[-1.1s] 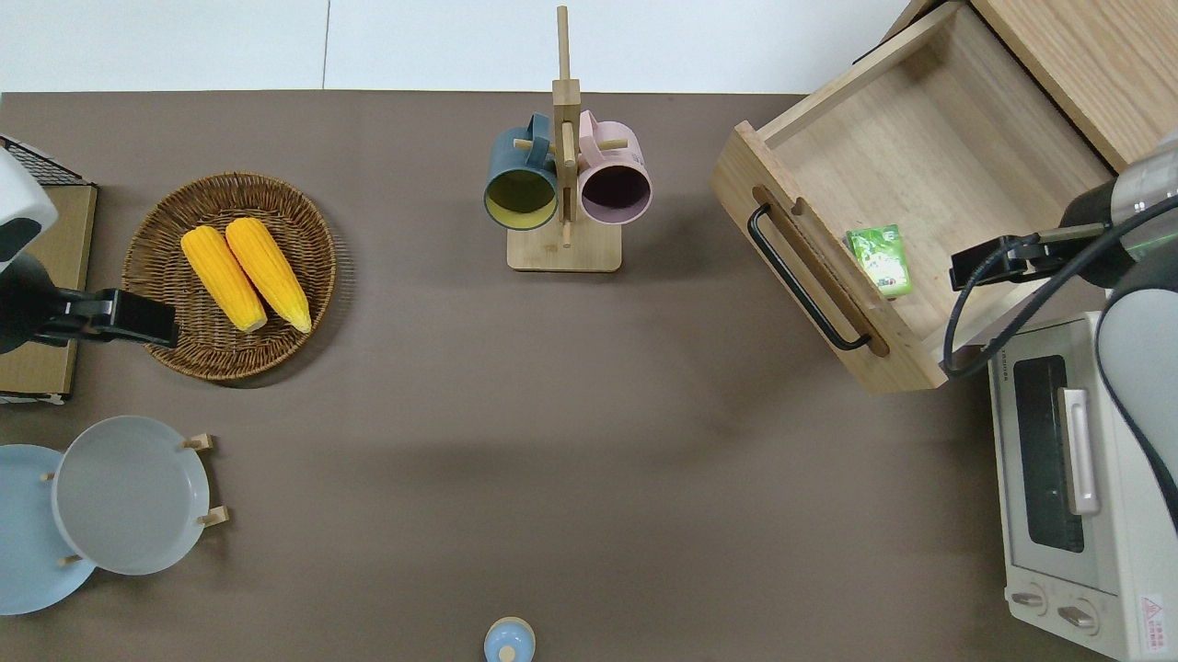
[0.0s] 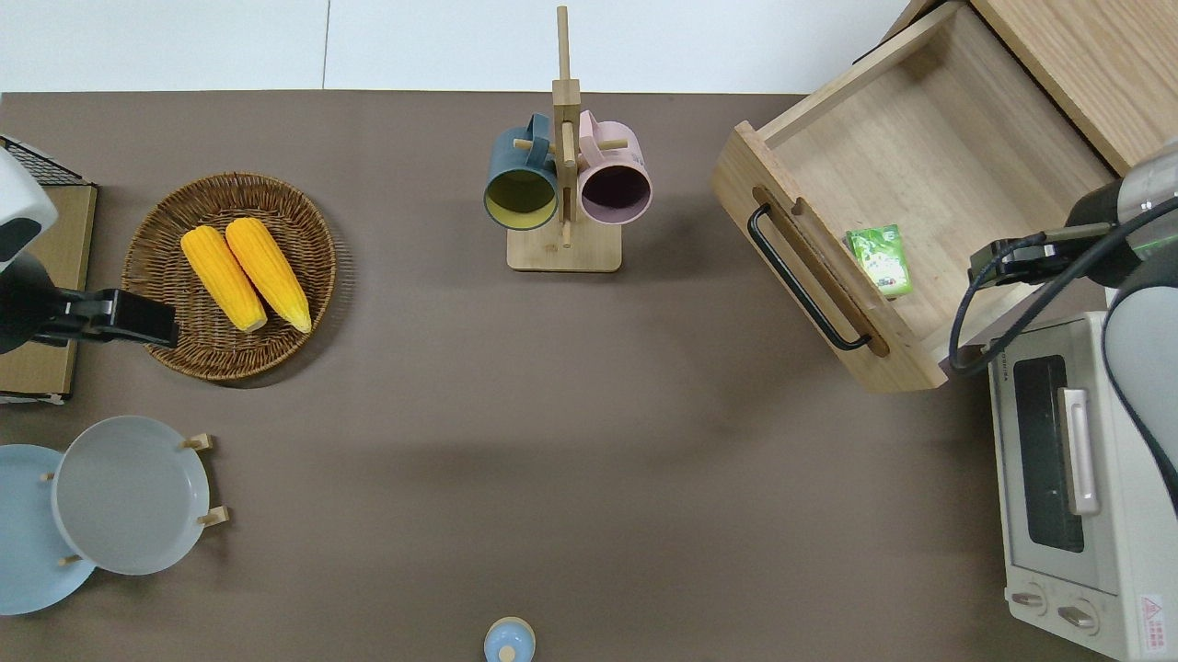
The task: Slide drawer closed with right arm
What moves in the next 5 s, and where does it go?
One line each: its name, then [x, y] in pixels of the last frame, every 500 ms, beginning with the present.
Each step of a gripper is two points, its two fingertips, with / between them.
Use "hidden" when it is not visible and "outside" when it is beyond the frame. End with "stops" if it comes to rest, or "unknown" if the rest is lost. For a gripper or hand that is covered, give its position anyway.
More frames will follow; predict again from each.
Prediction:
wooden drawer with black handle: [930, 195] [930, 195] [930, 195] [930, 195] [930, 195] [930, 195] [931, 194] [953, 179] [988, 154] [1029, 127] [1069, 99]
right gripper: [972, 256]/[974, 281] [986, 253]/[989, 280] [927, 254]/[932, 282] [783, 279]/[791, 303] [740, 295]/[751, 314] [740, 270]/[753, 287] [779, 253]/[791, 270] [818, 231]/[831, 248] [856, 206]/[869, 222] [904, 184]/[917, 200] [952, 161]/[965, 178]

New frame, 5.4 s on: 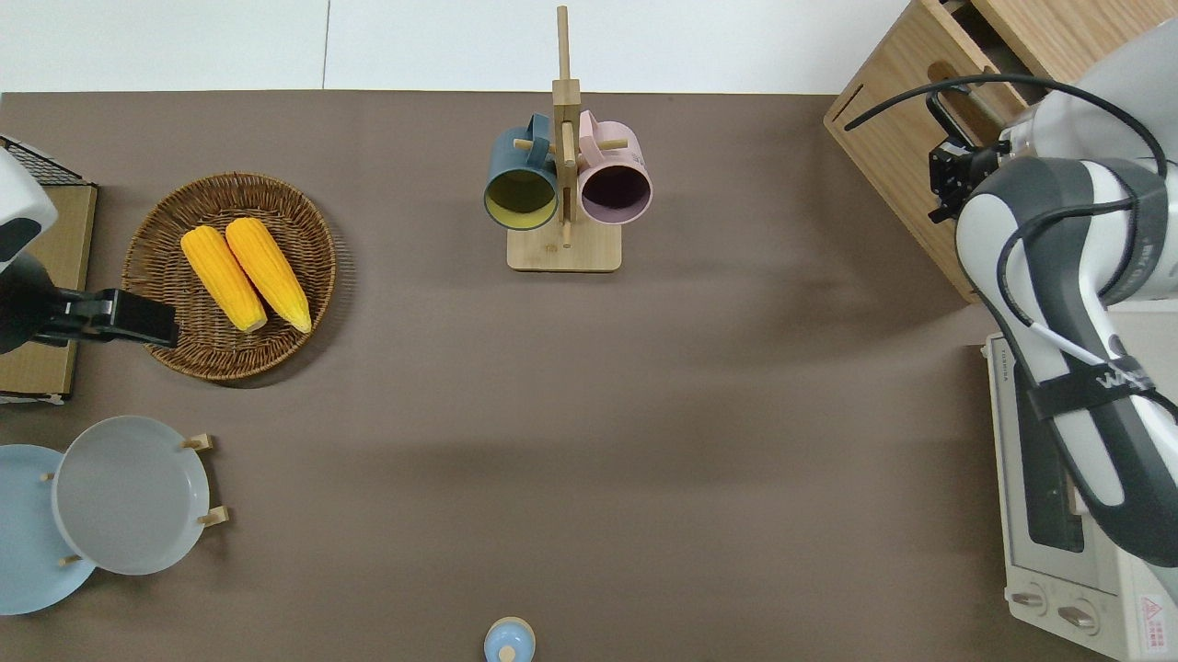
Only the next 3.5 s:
right gripper: [990, 143]/[1003, 160] [1009, 135]/[1022, 151] [1002, 139]/[1015, 156] [973, 173]/[984, 193] [940, 211]/[949, 235] [911, 249]/[918, 277] [926, 281]/[930, 307] [917, 263]/[920, 291]

